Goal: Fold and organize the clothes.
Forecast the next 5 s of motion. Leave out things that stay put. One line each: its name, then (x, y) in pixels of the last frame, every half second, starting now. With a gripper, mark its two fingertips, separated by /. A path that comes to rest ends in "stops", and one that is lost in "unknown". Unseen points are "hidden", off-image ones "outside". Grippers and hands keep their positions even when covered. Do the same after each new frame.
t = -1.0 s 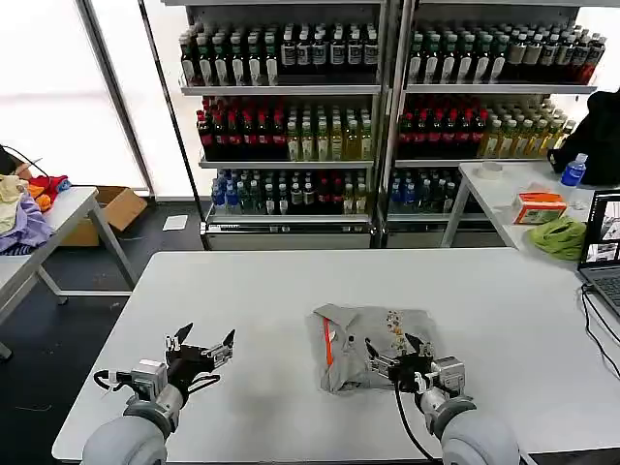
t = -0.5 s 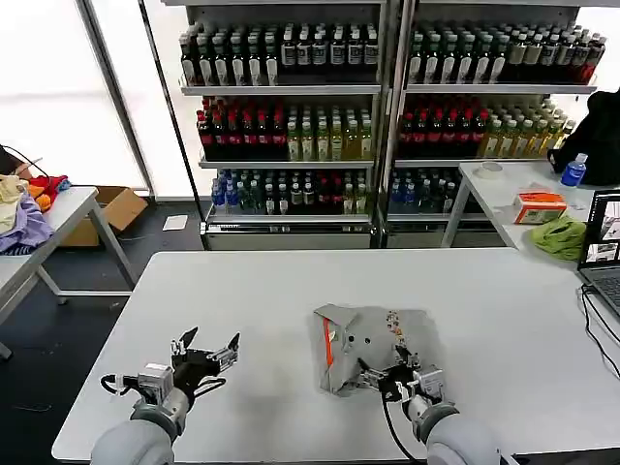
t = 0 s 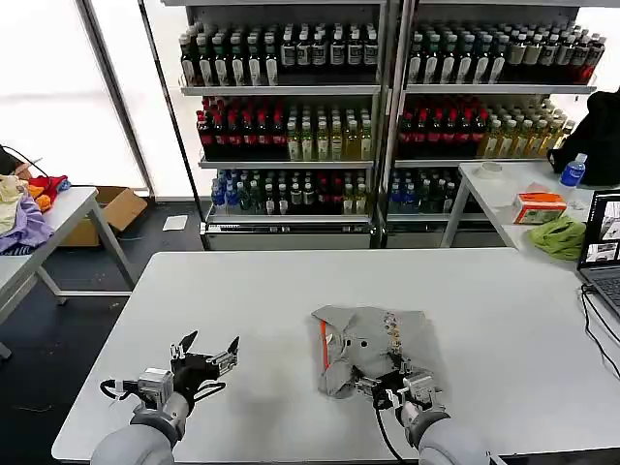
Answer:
robot's left gripper: (202, 330)/(237, 335) (199, 331)/(234, 335) (195, 339)/(230, 343) (196, 341)/(232, 345) (196, 347)/(232, 350) (194, 334)/(231, 336) (193, 318)/(232, 320) stops
robot's right gripper: (357, 364)/(387, 352) (354, 339)/(385, 327) (351, 310)/(381, 302) (350, 318)/(379, 312) (349, 322)/(378, 317) (378, 292)/(411, 286) (457, 291)/(495, 291) (478, 299)/(518, 302) (484, 304)/(524, 307) (481, 305)/(522, 308) (479, 306)/(519, 309)

